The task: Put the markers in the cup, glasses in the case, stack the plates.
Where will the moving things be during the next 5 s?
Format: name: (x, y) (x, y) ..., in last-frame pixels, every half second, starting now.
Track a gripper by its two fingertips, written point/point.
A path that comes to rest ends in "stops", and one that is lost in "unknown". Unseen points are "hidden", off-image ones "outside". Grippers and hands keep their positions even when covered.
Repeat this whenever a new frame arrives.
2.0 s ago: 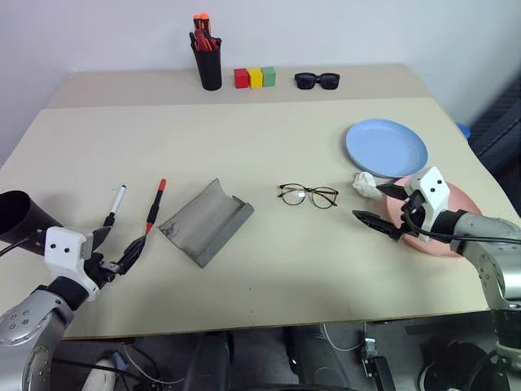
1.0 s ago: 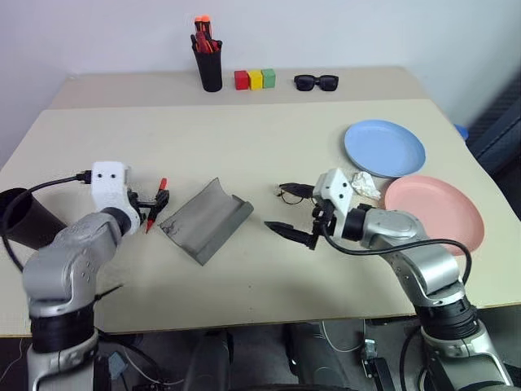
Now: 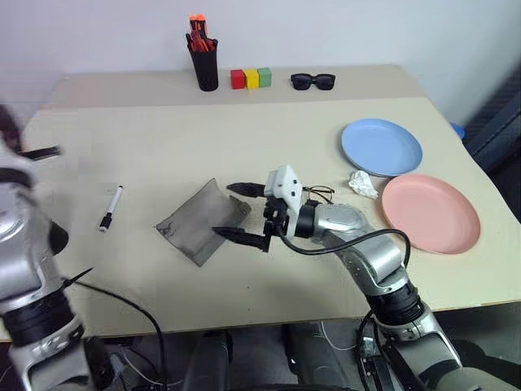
red and black marker: hidden hidden (18, 205) (26, 212) (29, 210) hidden (29, 210) stops
white marker with black cap: (115, 207) (115, 207) (115, 207) hidden (115, 207) (33, 99) hidden hidden (22, 226) stops
left gripper: (0, 108)/(7, 110) outside (0, 171)/(13, 160) (88, 198)/(128, 193) (107, 205)/(118, 207) (23, 128)/(32, 127) (0, 206)/(0, 204) (26, 173)/(39, 171) (115, 157)/(143, 166) (212, 228)/(233, 251) (207, 218)/(226, 245)
right gripper: (212, 228)/(226, 187) (199, 233)/(212, 191) (200, 230)/(214, 188) (202, 226)/(217, 187) (208, 229)/(221, 189) (203, 234)/(216, 192) (198, 236)/(211, 193) (198, 235)/(211, 192) (226, 232)/(239, 192) (281, 227)/(292, 193) (293, 215)/(302, 191)

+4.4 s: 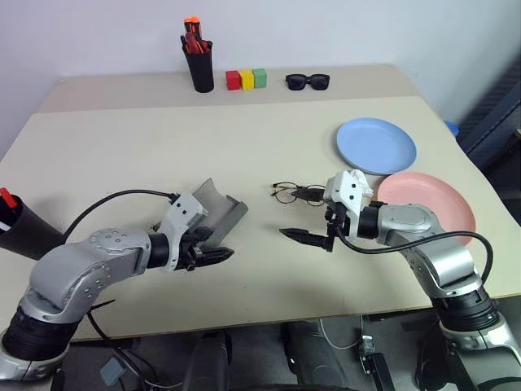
gray glasses case: (207, 222) (212, 217) (217, 211) (221, 206) (221, 206) (221, 206) (221, 209) (221, 212) (221, 224) (222, 228) (222, 230)
thin-framed eyeglasses: (309, 195) (309, 194) (310, 193) (308, 191) (253, 197) (217, 201) (218, 208) (218, 215) (217, 222) hidden hidden
blue plate: (386, 148) (386, 148) (386, 148) (386, 148) (386, 148) (386, 148) (386, 148) (386, 148) (386, 148) (386, 148) (396, 135)
left gripper: (213, 231)/(234, 252) (208, 220)/(227, 246) (202, 210)/(220, 240) (190, 205)/(209, 237) (163, 218)/(190, 241) (142, 226)/(177, 244) (168, 207)/(191, 218) (193, 187)/(204, 192) (200, 193)/(210, 199) (218, 195)/(227, 206) (227, 195)/(237, 207)
right gripper: (278, 230)/(291, 193) (291, 218)/(300, 191) (303, 206)/(309, 189) (311, 193)/(314, 188) (259, 198)/(262, 193) (225, 203)/(228, 196) (254, 206)/(258, 190) (282, 208)/(289, 184) (313, 196)/(324, 170) (341, 174)/(351, 159) (363, 158)/(370, 151)

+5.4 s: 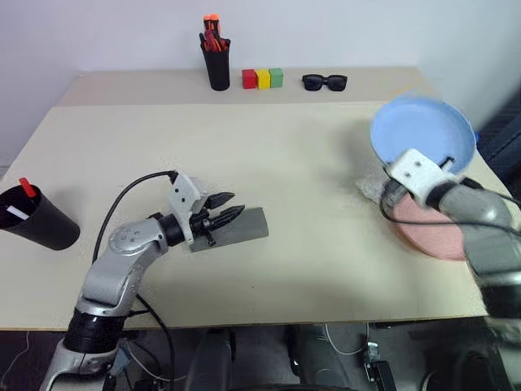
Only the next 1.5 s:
blue plate: (423, 139) (436, 199) (442, 212) (434, 210)
left gripper: (235, 194)/(245, 205) (248, 193)/(258, 205) (238, 197)/(248, 209) (212, 195)/(224, 205)
right gripper: (390, 169)/(395, 163) (351, 193)/(374, 178) (360, 186)/(372, 178) (421, 181)/(429, 175)

